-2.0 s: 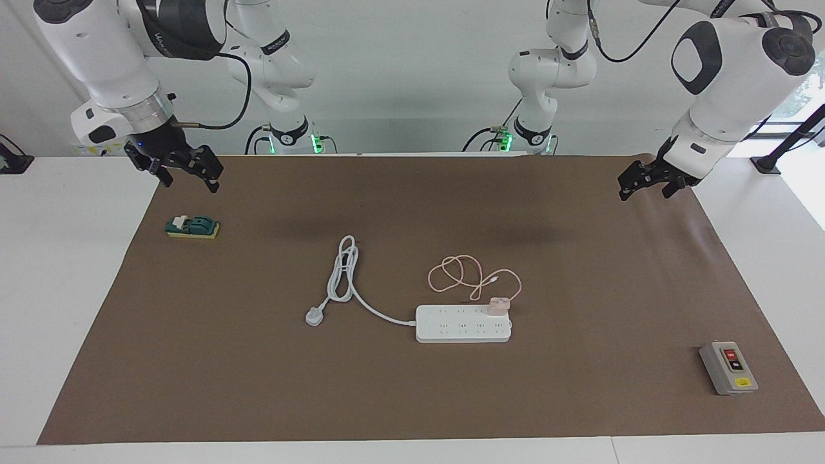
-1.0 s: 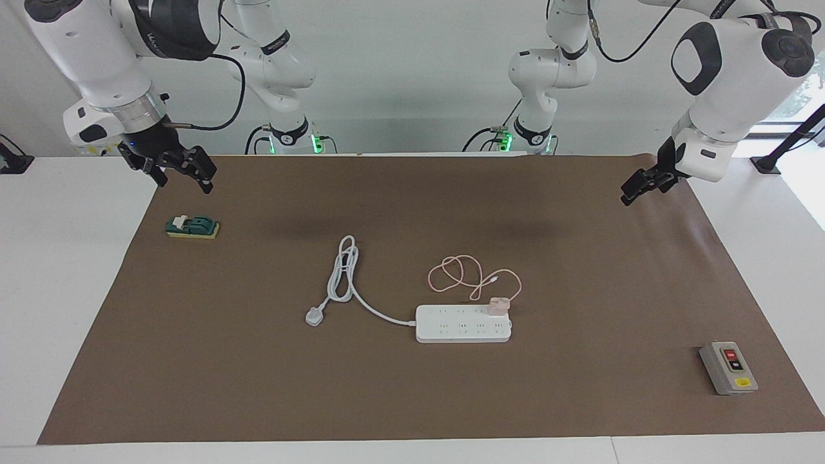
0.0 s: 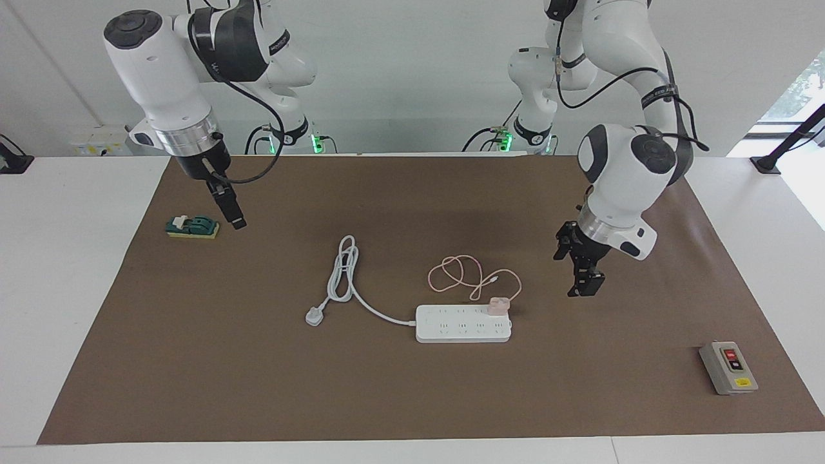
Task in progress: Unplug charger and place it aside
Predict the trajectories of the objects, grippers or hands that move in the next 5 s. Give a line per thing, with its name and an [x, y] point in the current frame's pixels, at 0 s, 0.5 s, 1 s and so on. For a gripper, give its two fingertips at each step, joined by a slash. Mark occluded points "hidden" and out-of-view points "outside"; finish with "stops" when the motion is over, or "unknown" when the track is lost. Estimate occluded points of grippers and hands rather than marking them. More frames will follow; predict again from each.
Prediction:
robot's left gripper: [575, 293]/[561, 259] [556, 327]/[535, 293] [532, 334]/[514, 301] [516, 329]/[500, 297] [510, 328]/[495, 296] [504, 321]/[497, 305] stops
robot's right gripper: [227, 197]/[240, 225] [251, 212]/[257, 246] [307, 248]/[307, 287] [356, 279]/[354, 318] [393, 293]/[392, 331] [405, 295]/[407, 332] [417, 302]/[421, 339] [429, 304]/[434, 340] [434, 301]/[440, 336] [436, 306]/[441, 341] [439, 306]/[444, 341]

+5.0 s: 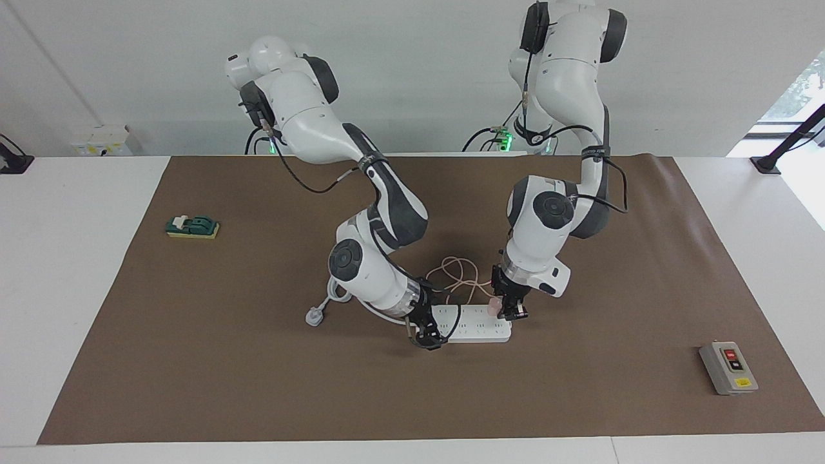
robot's left gripper: [502, 317]/[497, 305] [502, 317]/[497, 305] [502, 317]/[497, 305] [502, 317]/[497, 305] [502, 317]/[497, 305] [502, 317]/[497, 305] [502, 317]/[497, 305] [513, 308]/[508, 297] [538, 280]/[538, 280] [535, 282]/[535, 282] [529, 297]/[525, 287]

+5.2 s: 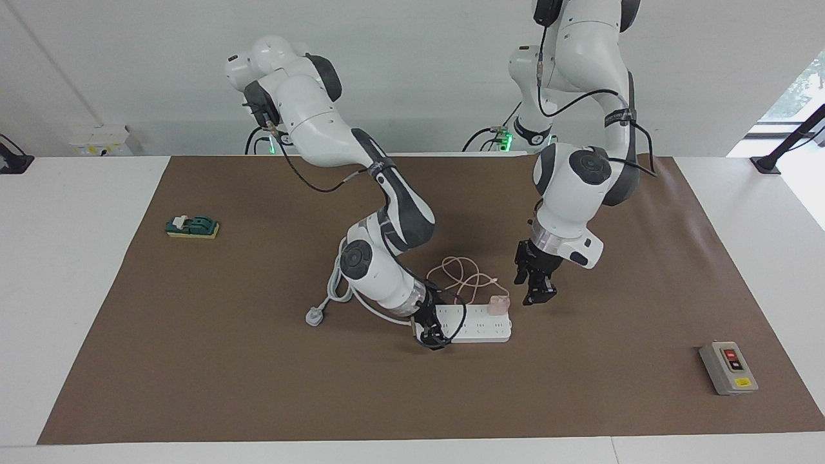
pink charger with cable: [499, 305] [499, 305] [499, 305] [499, 305] [499, 305] [499, 305] [517, 297] [556, 283] [598, 265] [616, 255] [611, 252]
robot's left gripper: [528, 303]/[520, 285] [511, 312]/[500, 281] [504, 319]/[494, 289] [500, 316]/[494, 298] [499, 314]/[496, 304] [499, 314]/[496, 304] [512, 308]/[508, 297] [559, 291]/[555, 280] [619, 266]/[619, 255] [622, 254]/[629, 247] [618, 254]/[637, 240]
robot's right gripper: [444, 309]/[448, 343] [444, 309]/[448, 343] [444, 309]/[448, 343] [444, 309]/[448, 343] [444, 309]/[448, 343] [444, 309]/[448, 343] [444, 309]/[448, 343] [444, 309]/[448, 343] [440, 302]/[444, 337] [410, 290]/[413, 328] [334, 262]/[350, 295]

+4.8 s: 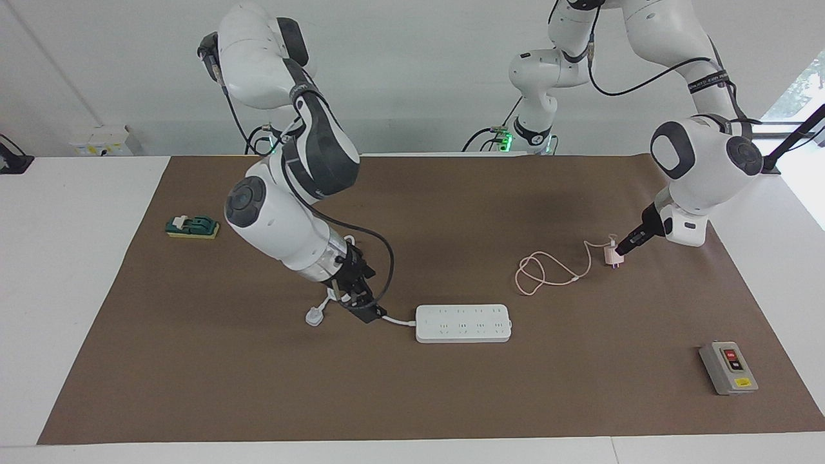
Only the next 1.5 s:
robot's left gripper: [621, 252]/[631, 244] [620, 252]/[644, 237] [625, 230]/[654, 218] [635, 195]/[669, 186]
robot's right gripper: [372, 278]/[382, 314] [282, 243]/[306, 269] [205, 208]/[246, 219] [185, 193]/[229, 198]

